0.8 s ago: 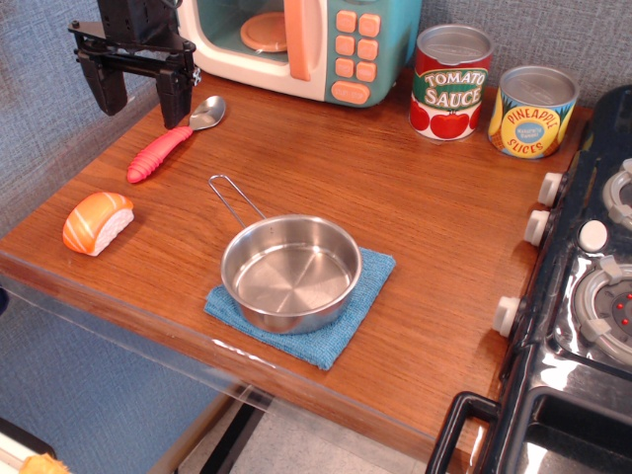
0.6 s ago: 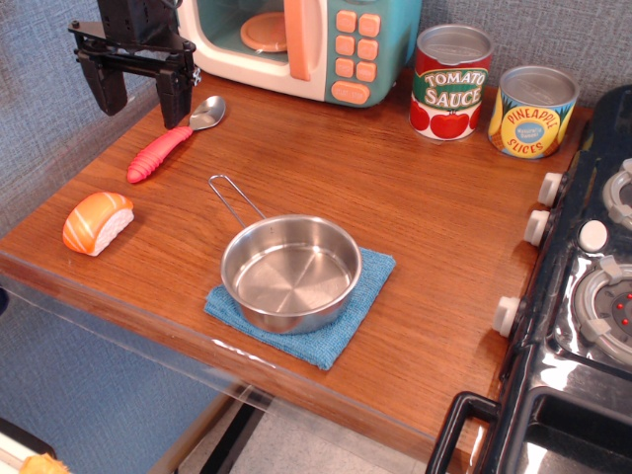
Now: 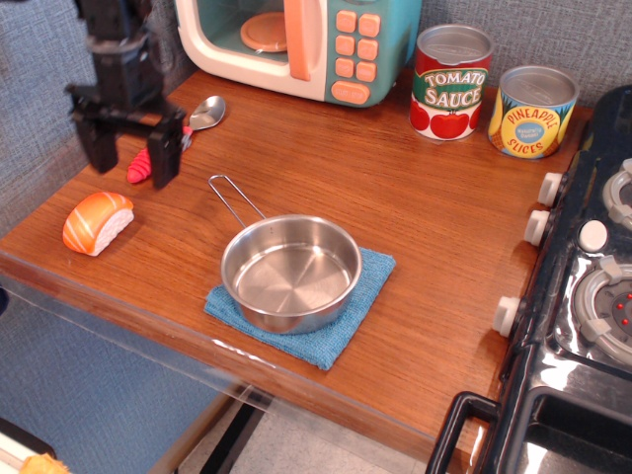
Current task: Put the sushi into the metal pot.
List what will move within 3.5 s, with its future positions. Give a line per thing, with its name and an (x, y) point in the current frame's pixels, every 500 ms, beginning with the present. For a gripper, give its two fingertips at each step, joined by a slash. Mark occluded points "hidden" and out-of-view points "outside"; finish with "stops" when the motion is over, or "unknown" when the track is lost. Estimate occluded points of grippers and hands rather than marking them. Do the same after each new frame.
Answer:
salmon sushi: (98, 223) (98, 223) (96, 223) (113, 185) (204, 222) (256, 252) (271, 261) (282, 269)
black robot gripper: (104, 170)/(163, 186) (70, 199)/(131, 219) (72, 215)/(122, 233) (93, 183)/(141, 198) (186, 219)/(232, 238) (223, 231)/(273, 254) (213, 212)/(273, 237) (205, 197)/(273, 223)

